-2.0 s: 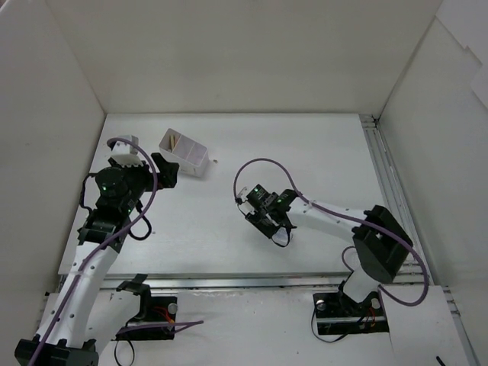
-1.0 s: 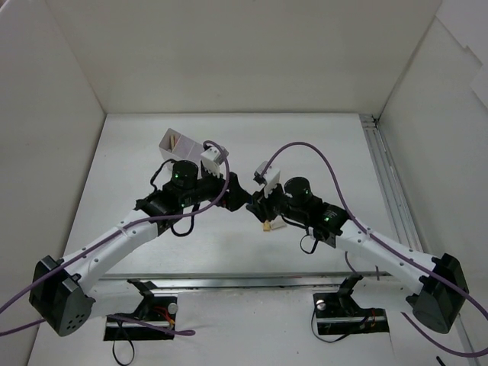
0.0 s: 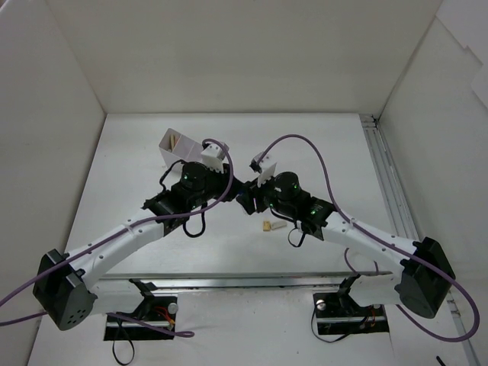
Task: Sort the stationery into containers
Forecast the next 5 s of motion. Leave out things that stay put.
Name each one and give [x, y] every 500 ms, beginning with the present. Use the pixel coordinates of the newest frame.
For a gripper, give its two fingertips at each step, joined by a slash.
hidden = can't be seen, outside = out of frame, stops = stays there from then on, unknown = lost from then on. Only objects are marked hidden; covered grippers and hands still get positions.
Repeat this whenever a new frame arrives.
robot's left gripper: [240, 183]/[242, 183] [206, 155]/[208, 155] [173, 119]/[175, 118] [180, 121]/[182, 121] [181, 126]/[184, 126] [177, 131]/[185, 131] [161, 123]/[189, 120] [171, 166]/[197, 165] [164, 164]/[191, 162] stops
robot's right gripper: [238, 198]/[247, 191] [241, 197]/[263, 184] [267, 203]/[293, 195] [275, 205]/[302, 197] [278, 206]/[305, 199] [276, 214]/[302, 207] [274, 229]/[299, 219] [273, 226]/[295, 215] [267, 229]/[286, 218] [258, 234]/[275, 226] [273, 239]/[285, 235]

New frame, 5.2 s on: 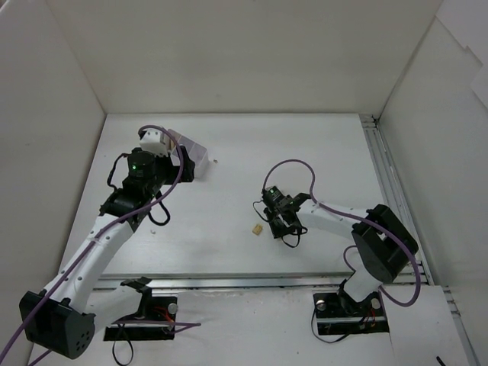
long white eraser: hidden hidden [254, 208] [249, 201] hidden hidden [208, 158] hidden [198, 159] stops
robot's left gripper: [166, 163]/[193, 163] [179, 168]/[204, 170] [223, 188]/[243, 192] [234, 190]/[250, 191] [243, 190]/[249, 190] [240, 187]/[241, 188] [205, 145]/[206, 145] [196, 145]/[197, 145] [189, 144]/[203, 144] [181, 153]/[206, 151] [167, 169]/[193, 166]
robot's right gripper: [277, 236]/[280, 235] [269, 225]/[272, 224] [255, 217]/[257, 215] [246, 207]/[249, 205] [245, 198]/[248, 196] [234, 199]/[256, 186] [251, 204]/[276, 193] [263, 209]/[288, 201] [263, 215]/[287, 207] [253, 230]/[277, 223] [246, 227]/[268, 230]

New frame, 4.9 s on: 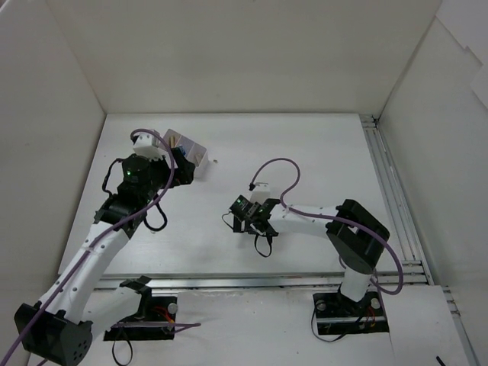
small yellow eraser: hidden hidden hidden hidden [236, 216] [236, 214] hidden hidden [222, 177] hidden hidden
robot's left gripper: [168, 168]/[194, 165] [167, 171]/[193, 168] [186, 178]/[209, 178] [214, 195]/[231, 199] [227, 209]/[240, 213] [235, 209]/[241, 211] [243, 208]/[245, 208] [244, 204]/[245, 204] [217, 167]/[217, 167] [196, 148]/[197, 148] [188, 149]/[195, 150]
robot's right gripper: [243, 227]/[267, 228] [257, 229]/[260, 230] [244, 223]/[247, 221] [239, 221]/[241, 217] [238, 218]/[240, 215] [238, 218]/[239, 215] [241, 212]/[243, 209] [238, 210]/[245, 199] [243, 204]/[265, 184] [274, 202]/[301, 192] [278, 204]/[305, 195]

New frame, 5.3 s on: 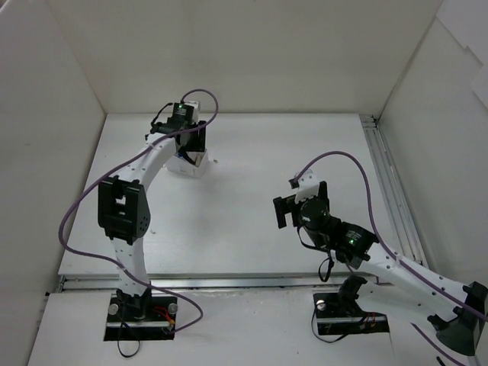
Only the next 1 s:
robot's left gripper: [187, 147]/[202, 148] [168, 172]/[196, 173] [142, 211]/[169, 204]
robot's right gripper: [278, 206]/[305, 197] [287, 208]/[314, 202] [294, 206]/[322, 206]

